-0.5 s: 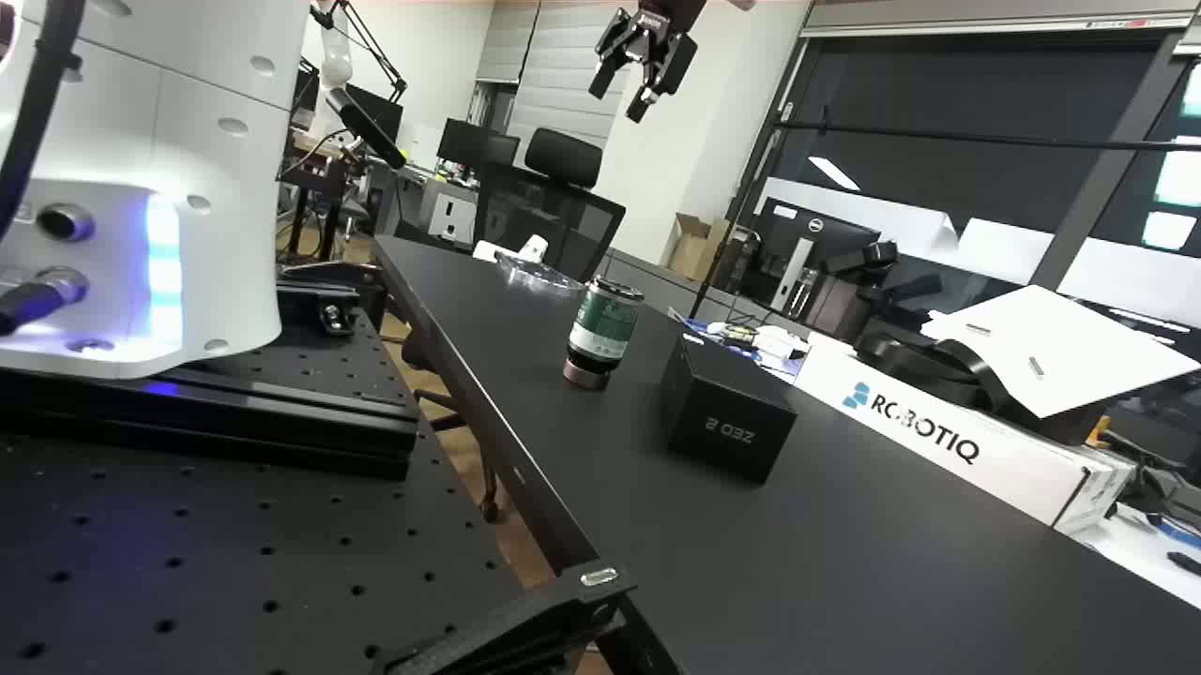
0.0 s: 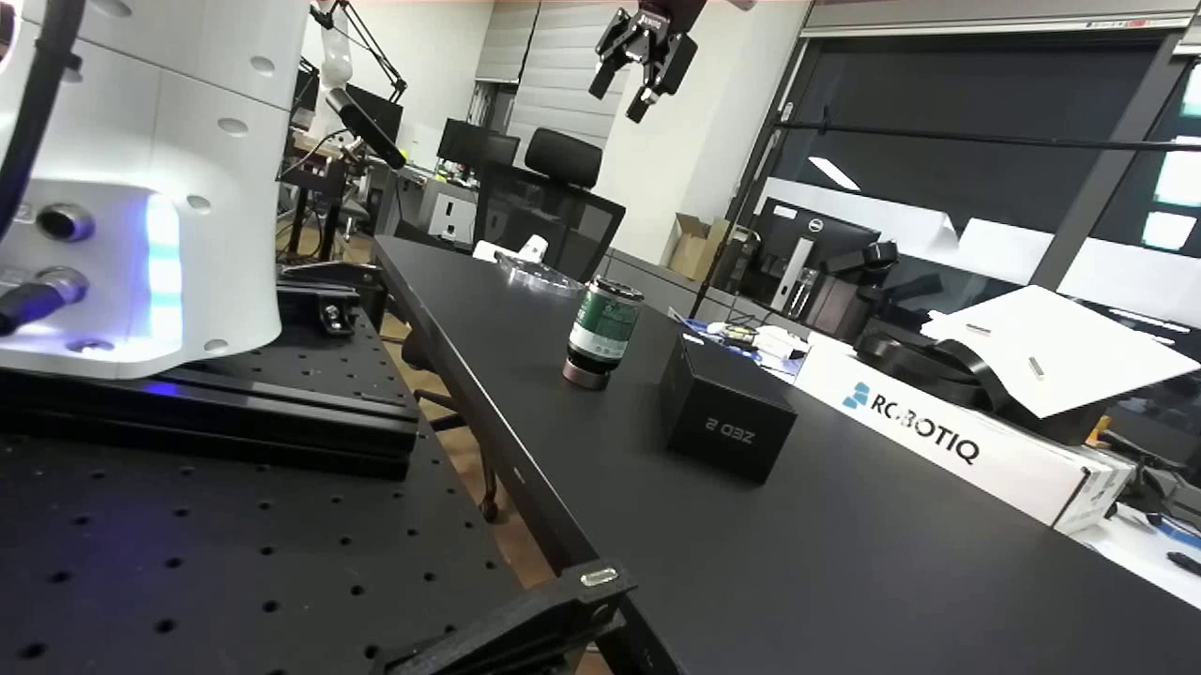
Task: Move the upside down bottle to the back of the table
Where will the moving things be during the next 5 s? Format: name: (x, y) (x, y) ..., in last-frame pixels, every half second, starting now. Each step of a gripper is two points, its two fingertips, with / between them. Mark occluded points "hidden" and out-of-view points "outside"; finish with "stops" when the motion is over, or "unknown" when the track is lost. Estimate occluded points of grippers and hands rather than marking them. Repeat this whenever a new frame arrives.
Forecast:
green bottle with brown cap: (602, 334) (602, 334) (602, 334) (602, 334) (602, 334) (602, 334) (602, 334) (602, 334) (610, 324) (637, 303) (703, 263)
gripper: (633, 120)/(598, 98) (658, 135)/(622, 116) (718, 176)/(688, 163) (704, 230)/(685, 225) (665, 270)/(654, 261) (637, 288)/(630, 279) (629, 295)/(624, 286) (627, 313)/(623, 300) (612, 322)/(611, 311) (645, 285)/(642, 273) (690, 211)/(682, 201)

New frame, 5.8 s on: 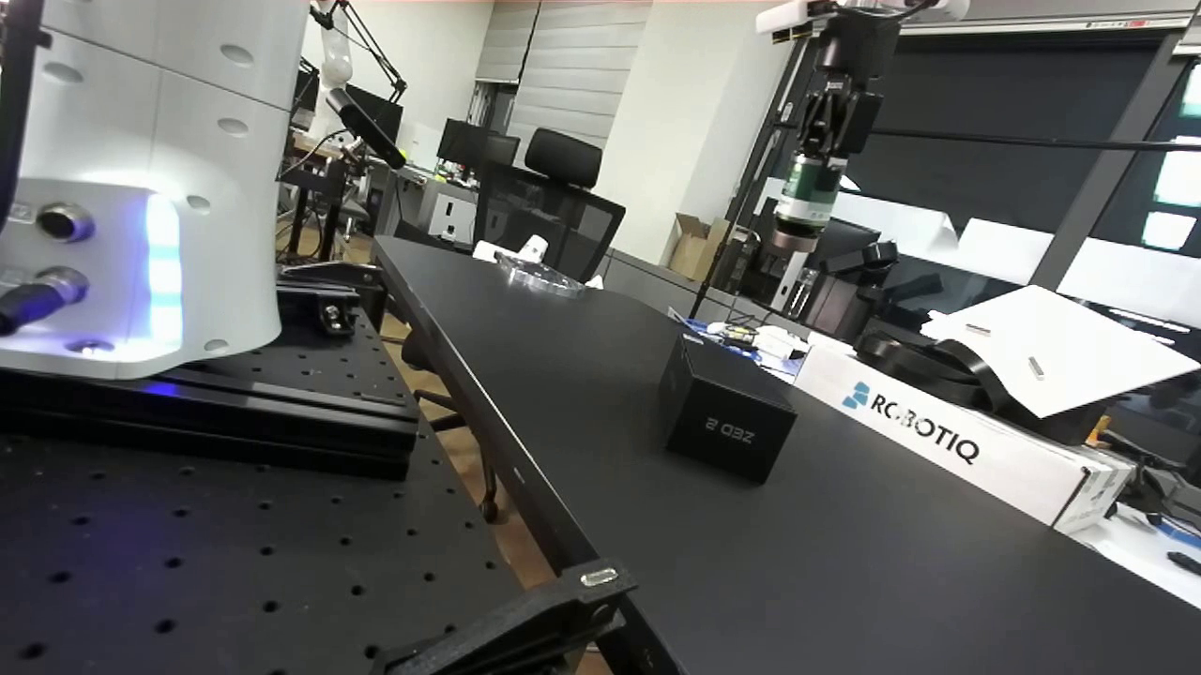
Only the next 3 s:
green bottle with brown cap: (809, 199) (847, 254) (873, 308) (869, 356) (866, 391) (865, 411) (865, 411)
gripper: (824, 189)/(804, 180) (880, 233)/(856, 222) (892, 307)/(867, 294) (887, 353)/(862, 338) (885, 391)/(860, 375) (886, 404)/(860, 387) (901, 300)/(867, 283)

